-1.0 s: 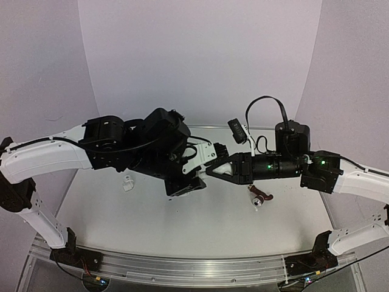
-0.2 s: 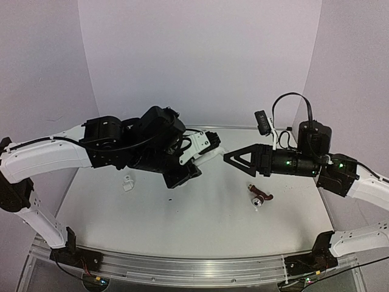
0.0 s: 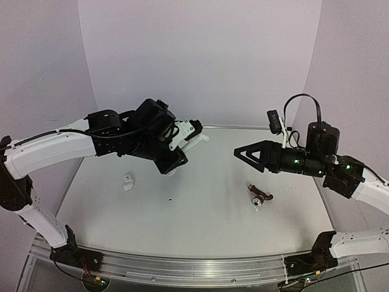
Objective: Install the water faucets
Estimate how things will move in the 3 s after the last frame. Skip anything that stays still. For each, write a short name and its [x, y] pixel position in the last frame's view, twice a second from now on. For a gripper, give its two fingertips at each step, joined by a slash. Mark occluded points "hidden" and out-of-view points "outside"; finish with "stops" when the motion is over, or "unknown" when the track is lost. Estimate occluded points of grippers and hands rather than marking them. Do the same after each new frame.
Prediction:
white plastic faucet: [182, 151] [167, 151] [182, 159] [186, 160] stops
left gripper: [186, 151]/[187, 161] [172, 151]/[170, 159] [188, 158]/[186, 166] [194, 153]/[190, 164] [185, 141]/[177, 152] [151, 117]/[134, 126] [131, 135]/[112, 145]
right gripper: [234, 154]/[235, 150] [240, 158]/[242, 154] [246, 158]/[247, 154] [245, 159]/[247, 155] [242, 152]/[243, 148] [233, 127]/[233, 125] [252, 128]/[252, 126]

